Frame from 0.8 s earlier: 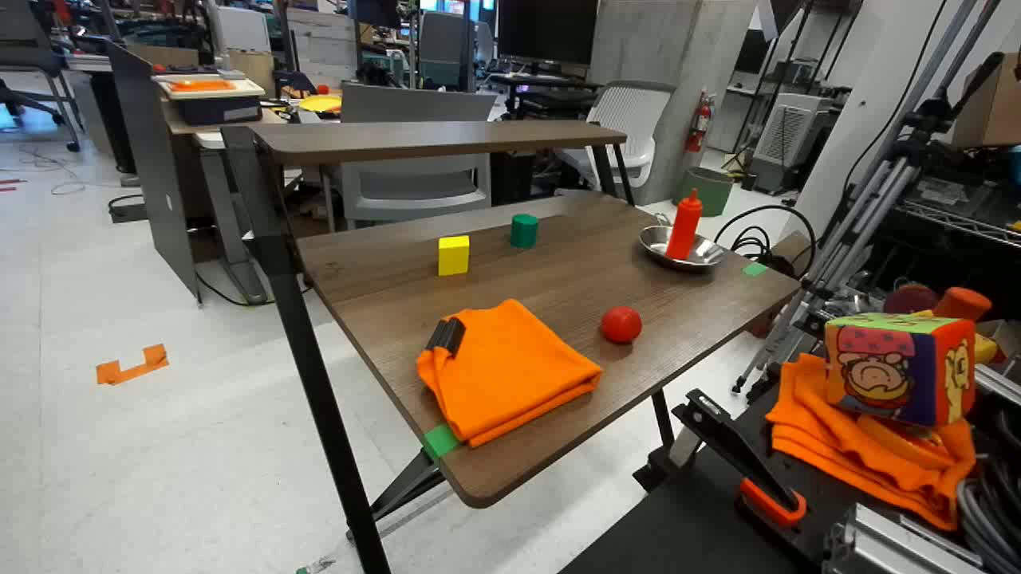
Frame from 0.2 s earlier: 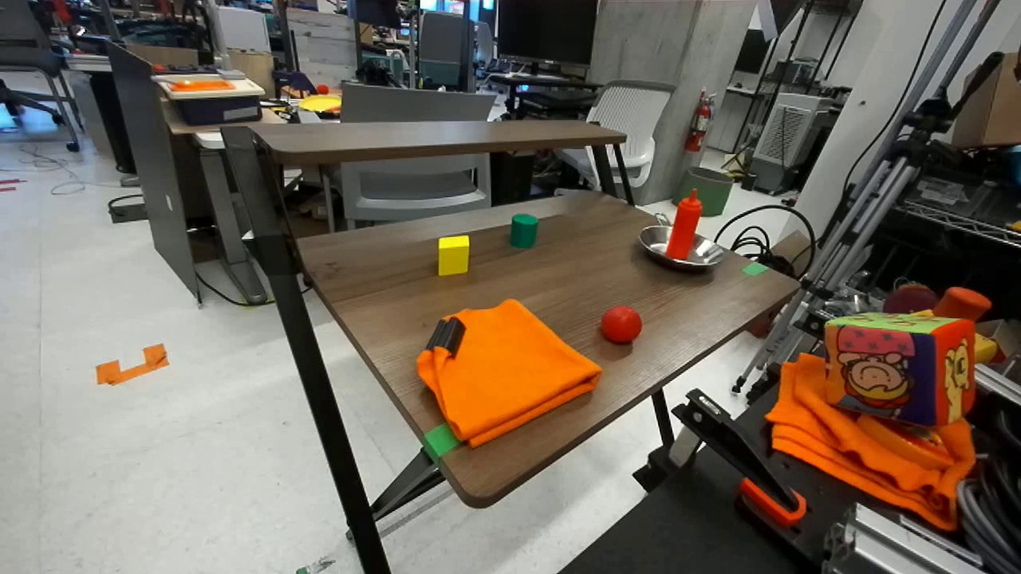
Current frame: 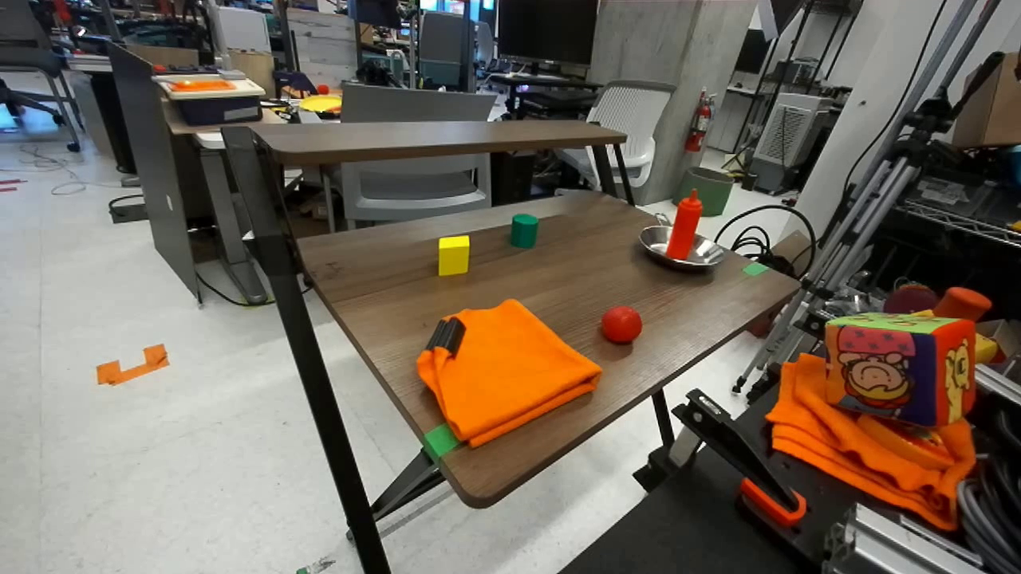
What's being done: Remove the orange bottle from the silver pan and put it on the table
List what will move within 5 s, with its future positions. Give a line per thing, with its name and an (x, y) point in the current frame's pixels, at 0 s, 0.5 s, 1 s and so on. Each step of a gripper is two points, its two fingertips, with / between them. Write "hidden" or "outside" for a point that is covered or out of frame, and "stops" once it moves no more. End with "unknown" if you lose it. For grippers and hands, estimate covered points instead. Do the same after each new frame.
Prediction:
orange bottle: (684, 226) (684, 226) (684, 226) (684, 226) (684, 226) (684, 226) (681, 211) (673, 172) (652, 156) (622, 181) (611, 198)
gripper: outside (849, 75)/(820, 81) (772, 140)/(746, 143) (728, 171)/(703, 177) (706, 193)/(681, 199) (699, 210)/(680, 216) (706, 206)/(695, 208) (705, 152)/(693, 153) (665, 142)/(651, 141) (634, 173)/(620, 173) (628, 193)/(613, 192)

